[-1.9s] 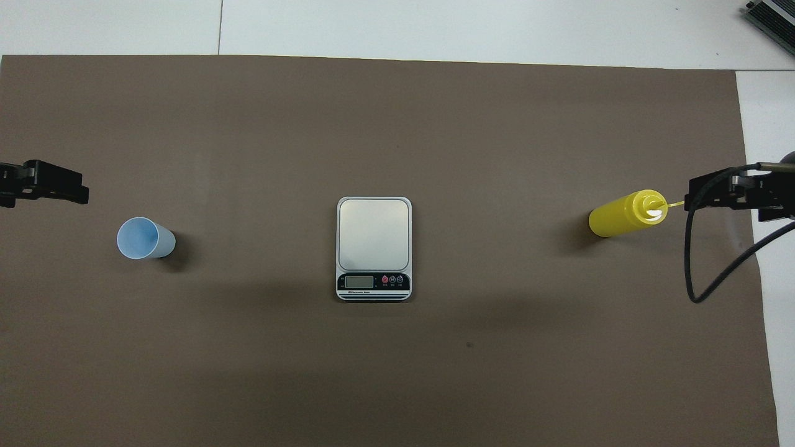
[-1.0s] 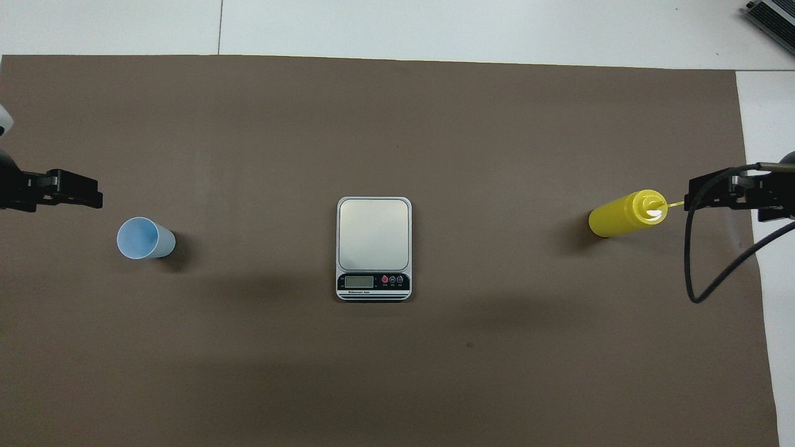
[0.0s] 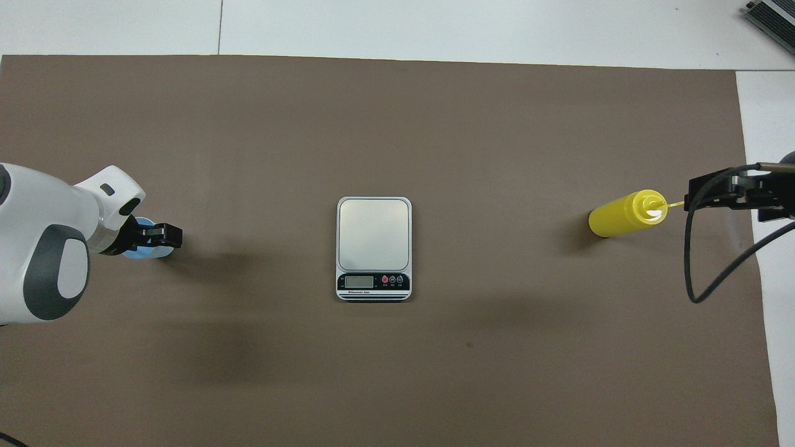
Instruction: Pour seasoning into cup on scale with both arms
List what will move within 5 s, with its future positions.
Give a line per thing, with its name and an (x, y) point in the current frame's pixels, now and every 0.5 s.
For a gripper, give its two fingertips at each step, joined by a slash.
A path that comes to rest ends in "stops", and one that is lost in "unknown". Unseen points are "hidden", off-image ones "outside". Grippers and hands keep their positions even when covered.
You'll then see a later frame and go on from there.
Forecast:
light blue cup: (145, 238) (145, 238) (145, 242) (148, 249) (171, 246) (217, 248) (281, 249) (320, 240) (351, 230) (361, 226) (364, 226)
robot's left gripper: (175, 239)/(134, 243) (172, 243)/(142, 245) (157, 246)/(154, 246) (158, 246)/(156, 246) (191, 237)/(189, 238) (253, 243)/(251, 244) (308, 235)/(307, 236) (355, 222)/(354, 223) (369, 212)/(368, 213) (378, 213)/(376, 214) (382, 212)/(369, 222)

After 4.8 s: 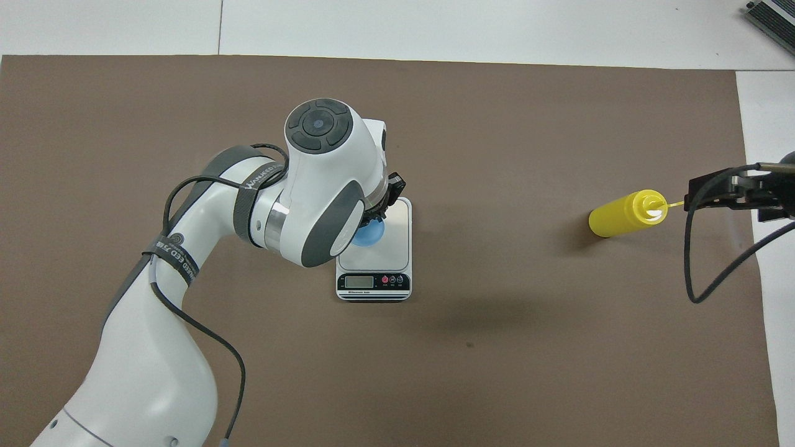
robot's left gripper: (379, 212)/(375, 216) (377, 216)/(363, 226) (340, 194)/(324, 207) (226, 185)/(205, 196) (100, 176)/(75, 179) (108, 191)/(84, 193) (118, 188)/(77, 192) (97, 172)/(41, 177) (62, 167)/outside (71, 171)/(2, 178) (58, 174)/outside
robot's right gripper: (761, 213)/(690, 203) (761, 213)/(690, 203) (761, 213)/(690, 203) (761, 213)/(690, 205) (763, 210)/(704, 220) (748, 214)/(706, 238) (719, 212)/(690, 243) (683, 203)/(661, 235) (653, 206)/(633, 240) (622, 198)/(603, 229) (621, 188)/(608, 208)

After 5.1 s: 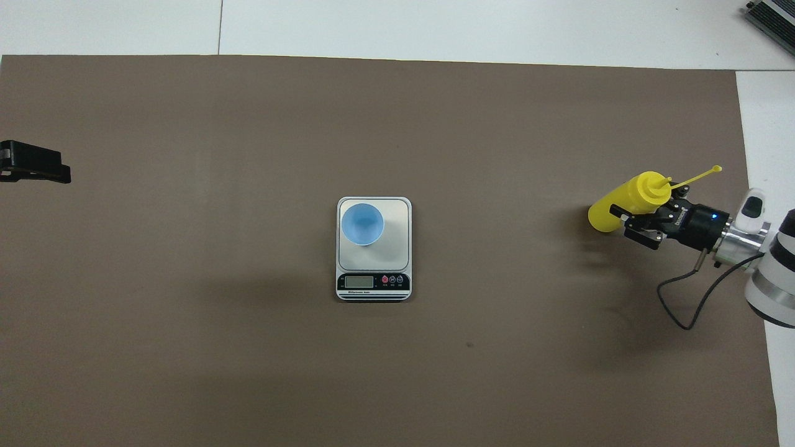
yellow squeeze bottle: (630, 201) (612, 176) (590, 180) (509, 204) (482, 209) (482, 174) (468, 161) (453, 165) (436, 177) (435, 180) (440, 185)
robot's right gripper: (621, 187)/(608, 206) (601, 163)/(589, 180) (573, 168)/(561, 187) (505, 192)/(495, 214) (470, 196)/(462, 220) (472, 155)/(474, 180) (457, 140)/(464, 164) (428, 156)/(439, 176) (428, 156)/(439, 174) (422, 162)/(434, 180) (423, 169)/(430, 187)

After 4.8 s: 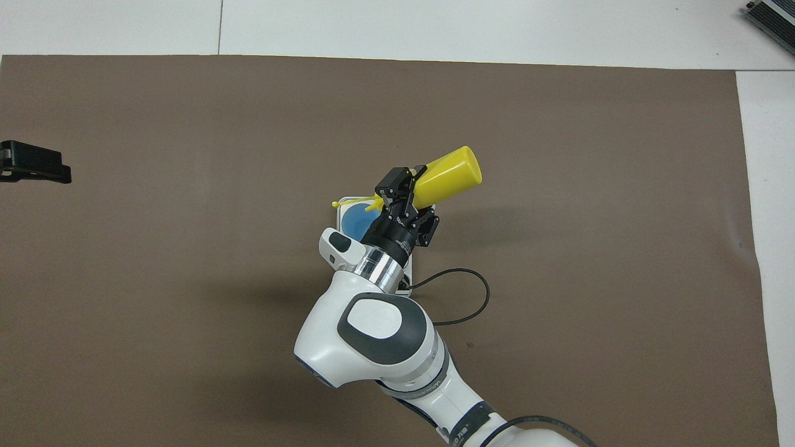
yellow squeeze bottle: (432, 183) (455, 190) (479, 197) (506, 192) (543, 192) (594, 209) (604, 221) (600, 219) stops
robot's right gripper: (422, 164)/(432, 182) (440, 177)/(441, 197) (491, 171)/(479, 193) (534, 175)/(517, 195) (562, 180)/(547, 199) (584, 196)/(572, 215) (593, 207)/(582, 226) (605, 199)/(582, 237) (616, 197)/(592, 237) (671, 205)/(647, 250) (727, 213)/(696, 257)

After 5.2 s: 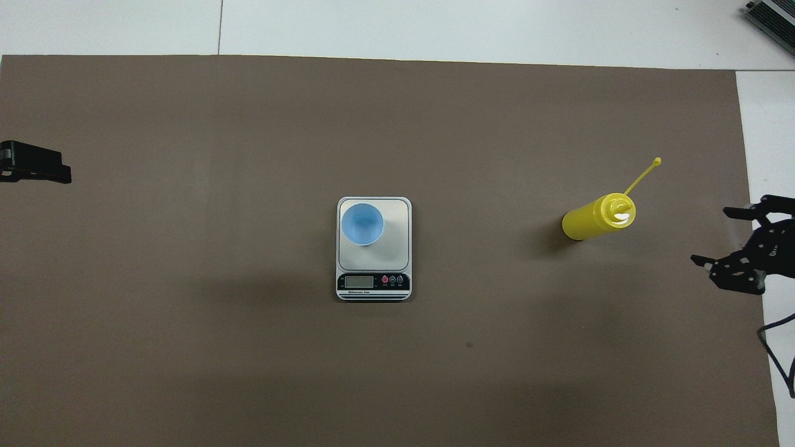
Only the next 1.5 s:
robot's right gripper: (755, 214)/(715, 254) (754, 200)/(692, 219) (761, 191)/(686, 197) (747, 207)/(676, 209)

